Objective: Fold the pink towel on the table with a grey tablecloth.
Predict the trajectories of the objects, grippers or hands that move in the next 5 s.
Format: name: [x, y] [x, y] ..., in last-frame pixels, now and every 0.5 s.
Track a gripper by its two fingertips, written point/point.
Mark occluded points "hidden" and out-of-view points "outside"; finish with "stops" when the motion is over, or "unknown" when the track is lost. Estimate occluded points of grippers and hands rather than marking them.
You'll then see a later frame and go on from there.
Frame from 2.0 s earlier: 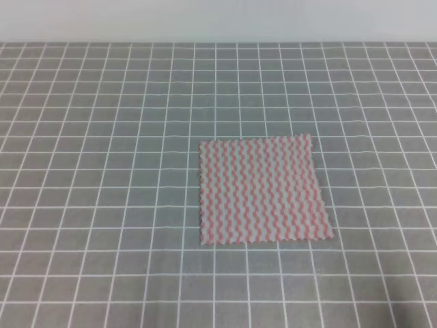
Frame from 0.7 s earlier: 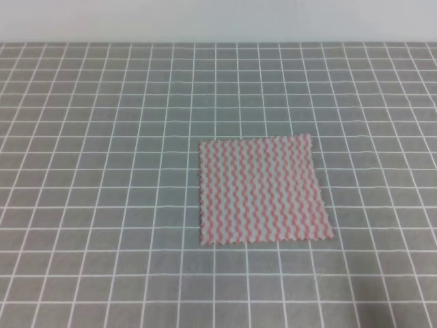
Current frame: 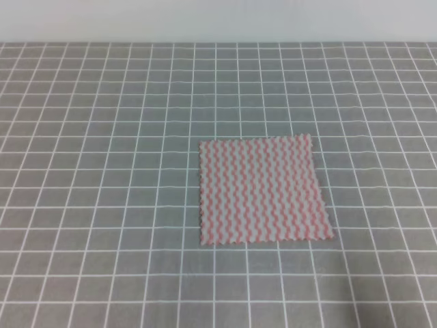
pink zigzag towel: [261, 191] [261, 191] [261, 191] [261, 191] [261, 191] [261, 191] [260, 190] [257, 189] [253, 183] [250, 179] [250, 177]
left gripper: outside outside [150, 179]/[139, 217] [166, 195]/[161, 222] [167, 196]/[163, 223] [168, 203]/[165, 229] [171, 205]/[163, 234] [180, 211]/[166, 241] [208, 220]/[207, 243] [223, 224]/[229, 240] [213, 220]/[215, 227]
right gripper: outside outside [392, 223]/[395, 236] [321, 193]/[342, 215] [303, 206]/[320, 232] [300, 205]/[319, 231] [298, 199]/[317, 225] [292, 182]/[314, 206] [288, 164]/[308, 185] [285, 152]/[305, 171] [285, 152]/[305, 171]

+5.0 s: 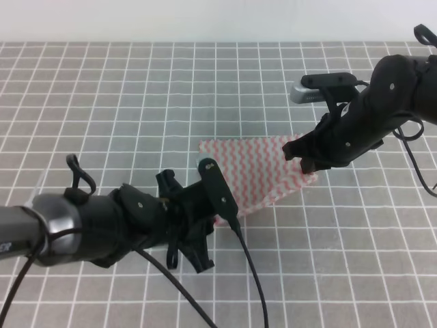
pink zigzag towel: [250, 177] [256, 172] [258, 168] [259, 165] [259, 161] [259, 159] [258, 159] stops
left gripper: [212, 220]/[214, 226] [221, 178]/[223, 183] [222, 159]/[223, 164] [222, 152]/[224, 157] [216, 146]/[218, 152] [214, 146]/[216, 152] [208, 145]/[210, 151] [212, 139]/[214, 144] [220, 115]/[226, 129] [229, 72]/[242, 101] [238, 135]/[247, 157]
right gripper: [285, 152]/[305, 171] [287, 153]/[307, 171] [289, 152]/[310, 168] [288, 145]/[309, 160] [291, 138]/[312, 151] [291, 133]/[312, 145] [288, 130]/[304, 141] [287, 126]/[302, 140] [292, 126]/[304, 144] [296, 123]/[305, 146] [290, 139]/[296, 165]

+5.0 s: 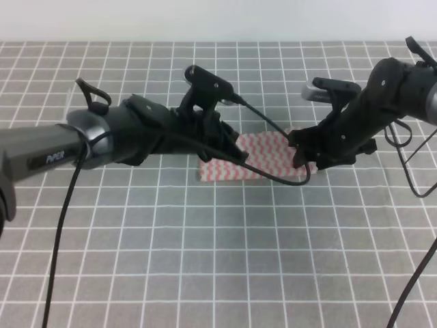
pink zigzag towel: [256, 156] [255, 156] [249, 158] [239, 159] [229, 161] [222, 161] [219, 162] stops
left gripper: [238, 135]/[247, 157] [223, 173]/[236, 190] [223, 173]/[236, 190] [208, 144]/[217, 161] [193, 115]/[199, 133] [187, 103]/[191, 121] [187, 104]/[191, 122] [187, 106]/[191, 124] [188, 107]/[191, 125] [156, 114]/[153, 149] [103, 125]/[91, 187]
right gripper: [290, 139]/[296, 165] [287, 139]/[292, 167] [280, 134]/[294, 160] [252, 138]/[265, 162] [223, 142]/[236, 164] [198, 148]/[212, 169] [185, 150]/[196, 172] [187, 142]/[195, 163] [200, 133]/[216, 148] [251, 134]/[269, 157] [320, 97]/[336, 134]

